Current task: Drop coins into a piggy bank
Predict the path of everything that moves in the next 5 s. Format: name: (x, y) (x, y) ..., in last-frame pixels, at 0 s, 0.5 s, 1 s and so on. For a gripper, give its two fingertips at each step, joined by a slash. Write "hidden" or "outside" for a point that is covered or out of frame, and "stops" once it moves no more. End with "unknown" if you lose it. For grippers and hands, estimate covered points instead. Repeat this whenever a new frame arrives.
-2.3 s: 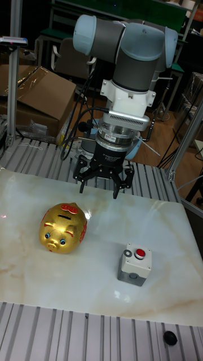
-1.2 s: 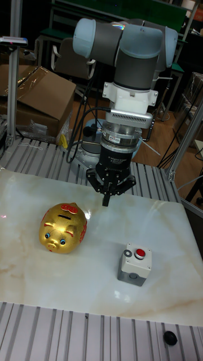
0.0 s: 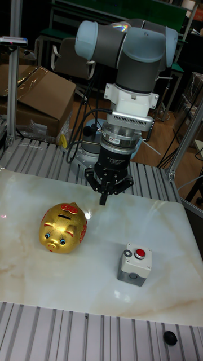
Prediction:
black two-finger gripper: (101, 204)/(103, 205) (101, 205)/(104, 205) (105, 206)/(107, 206) (110, 207)/(112, 207) (108, 205)/(111, 205) (107, 203)/(109, 203) (108, 202)/(110, 203) (108, 204)/(110, 205) (108, 209)/(111, 209) (108, 210)/(110, 210) (108, 207)/(110, 207)

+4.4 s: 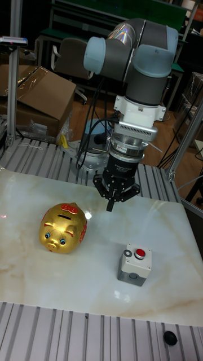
black two-finger gripper: (108, 210)/(110, 211) (108, 207)/(110, 208) (109, 206)/(111, 207) (110, 217)/(112, 218) (109, 234)/(112, 235) (107, 246)/(109, 247) (108, 249)/(110, 250) (109, 249)/(111, 250) (108, 250)/(113, 251) (107, 250)/(114, 251) (107, 249)/(116, 249)

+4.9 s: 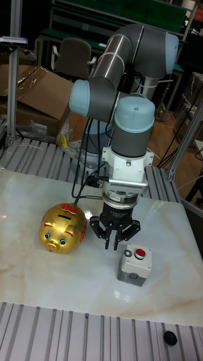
black two-finger gripper: (107, 249)/(115, 250) (108, 248)/(120, 248) (110, 247)/(124, 247) (114, 247)/(128, 246) (116, 246)/(129, 246) (118, 246)/(131, 245) (119, 246)/(130, 245) (117, 245)/(127, 245) (119, 244)/(129, 243) stops

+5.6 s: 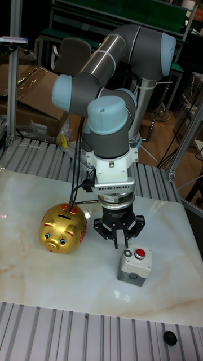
black two-finger gripper: (116, 248)/(127, 247) (117, 250)/(128, 249) (117, 250)/(128, 249) (118, 249)/(128, 248) (118, 249)/(129, 248) (118, 250)/(129, 249) (119, 252)/(129, 250) (119, 253)/(129, 251) (119, 254)/(129, 252) (120, 255)/(130, 253) (120, 255)/(130, 253)

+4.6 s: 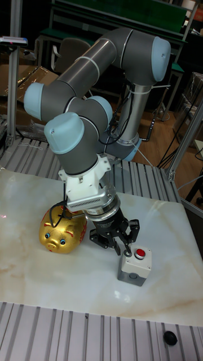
black two-finger gripper: (120, 255)/(130, 253) (120, 255)/(130, 253) (121, 255)/(131, 253) (121, 256)/(131, 253) (122, 256)/(131, 253) (122, 256)/(131, 254) (123, 257)/(131, 254) (123, 257)/(131, 255) (125, 256)/(132, 254) (128, 255)/(132, 254) (129, 255)/(132, 254)

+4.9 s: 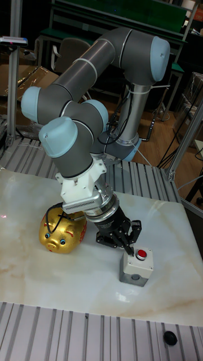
silver ring-shaped coin: (131, 254) (128, 253) (125, 252) (122, 250) (118, 249) (114, 242) (107, 237) (97, 231) (90, 226) (90, 232) (90, 226)
grey box with red button: (137, 266) (135, 264) (134, 263) (132, 263) (130, 262) (140, 266) stops
black two-finger gripper: (130, 255)/(133, 254) (127, 254)/(130, 253) (124, 253)/(127, 252) (120, 251)/(123, 251) (117, 249)/(120, 249) (113, 243)/(116, 244) (105, 238)/(108, 239) (95, 232)/(99, 233) (88, 227)/(91, 228) (89, 232)/(92, 233) (88, 226)/(91, 227)

